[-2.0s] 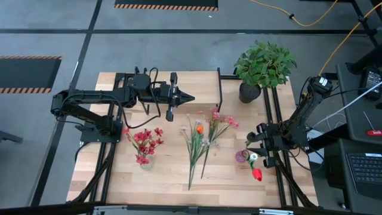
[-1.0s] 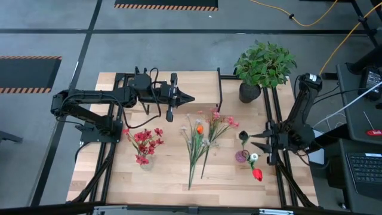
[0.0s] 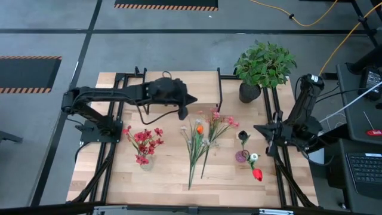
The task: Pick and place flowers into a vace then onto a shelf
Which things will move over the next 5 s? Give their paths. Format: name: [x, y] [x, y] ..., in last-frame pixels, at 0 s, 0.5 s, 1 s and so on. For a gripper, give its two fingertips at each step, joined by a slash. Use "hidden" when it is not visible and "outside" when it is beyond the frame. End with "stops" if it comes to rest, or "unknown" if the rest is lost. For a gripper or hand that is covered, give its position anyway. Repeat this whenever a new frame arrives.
robot's left gripper: [197, 100]/[197, 100] [200, 104]/[200, 104] [200, 120]/[200, 120] [200, 126]/[200, 126] [196, 131]/[198, 134] [193, 132]/[198, 138] [190, 138]/[194, 143] [191, 138]/[195, 143] [189, 140]/[193, 145] [191, 140]/[191, 140] [195, 135]/[195, 135]
robot's right gripper: [254, 127]/[254, 126] [253, 119]/[253, 119] stops

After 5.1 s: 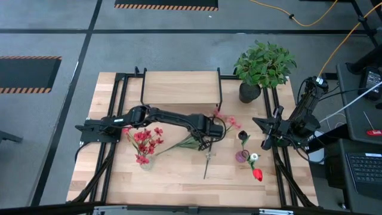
orange tulip: [193, 141] [193, 136] [194, 129] hidden hidden hidden hidden hidden [187, 134] [186, 129] [187, 129]
white flower sprig: [189, 143] [191, 136] [192, 128] [194, 118] [197, 113] [199, 112] [199, 112] [198, 109] [197, 122] [194, 126] [193, 128]
robot's left gripper: [196, 133]/[196, 133] [195, 127]/[195, 127] [196, 119]/[196, 119] [198, 113]/[198, 113] [201, 104]/[202, 104] [201, 105]/[201, 106] [201, 108]/[201, 109] [200, 106]/[200, 106] [200, 117]/[200, 117] [201, 117]/[201, 117] [201, 124]/[201, 124]

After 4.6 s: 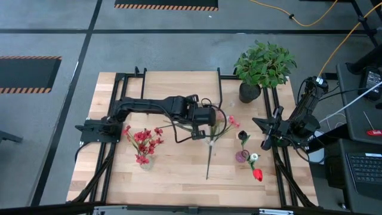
orange tulip: [186, 128] [187, 130] [188, 131] [189, 132] stops
robot's left gripper: [201, 118]/[201, 118] [201, 124]/[201, 124] [199, 125]/[199, 125] [201, 125]/[201, 125] [198, 129]/[198, 129] [197, 123]/[197, 128] [191, 127]/[191, 132] [190, 130]/[190, 135] [190, 131]/[190, 136] [191, 122]/[191, 128] [186, 118]/[186, 122]
robot's right gripper: [253, 119]/[253, 119] [253, 119]/[253, 119] [253, 120]/[253, 119] [253, 120]/[253, 119] [253, 120]/[253, 120] [253, 120]/[253, 120] [252, 120]/[253, 120] [252, 120]/[253, 120] [252, 120]/[252, 120] [251, 123]/[251, 123] [252, 127]/[252, 127]

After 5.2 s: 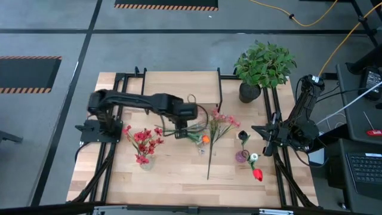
orange tulip: [190, 134] [190, 134] [190, 134] [190, 134] [190, 134] [191, 133] [192, 129] [198, 127] [209, 122] [224, 112] [237, 107]
robot's left gripper: [185, 121]/[185, 124] [174, 125]/[175, 128] [173, 128]/[173, 131] [171, 128]/[172, 131] [171, 127]/[171, 129] [173, 126]/[173, 128] [172, 127]/[172, 127] [177, 125]/[177, 125] [185, 122]/[185, 122] [198, 115]/[198, 115] [214, 108]/[214, 108]

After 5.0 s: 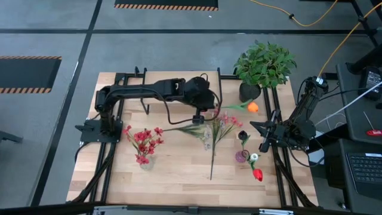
orange tulip: [237, 107] [240, 112] [242, 109] [245, 108] [247, 115] [249, 115] [250, 114] [250, 114] [249, 114] [256, 110] [267, 110]
robot's left gripper: [214, 108]/[214, 108] [225, 113]/[225, 113] [228, 112]/[228, 112] [234, 113]/[234, 113] [236, 119]/[236, 119] [236, 118]/[236, 119] [236, 118]/[236, 118] [236, 113]/[236, 113] [235, 114]/[235, 114] [232, 119]/[231, 123] [228, 112]/[228, 112]
robot's right gripper: [250, 123]/[250, 123] [251, 125]/[251, 125] [253, 125]/[254, 121] [254, 128]/[255, 123] [252, 122]/[252, 117] [248, 122]/[248, 117] [242, 119]/[242, 114] [242, 119]/[242, 114] [241, 113]/[241, 113] [250, 110]/[250, 109] [260, 114]/[260, 114]

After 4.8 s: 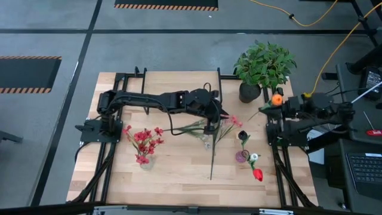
orange tulip: [266, 107] [267, 115] [265, 121] [263, 128] [267, 137] [272, 142] [274, 145] [270, 146] [266, 147] [262, 145] [259, 147]
robot's left gripper: [228, 115]/[228, 118] [228, 108]/[228, 108] [227, 106]/[227, 106] [227, 105]/[227, 105] [228, 110]/[228, 110] stops
robot's right gripper: [259, 111]/[259, 111] [260, 120]/[260, 120] [259, 122]/[259, 122] [256, 132]/[256, 132] [261, 141]/[261, 141] [268, 145]/[268, 145] [267, 150]/[267, 150] [266, 151]/[266, 151] [259, 149]/[259, 149] [256, 148]/[256, 148] [254, 149]/[254, 149]

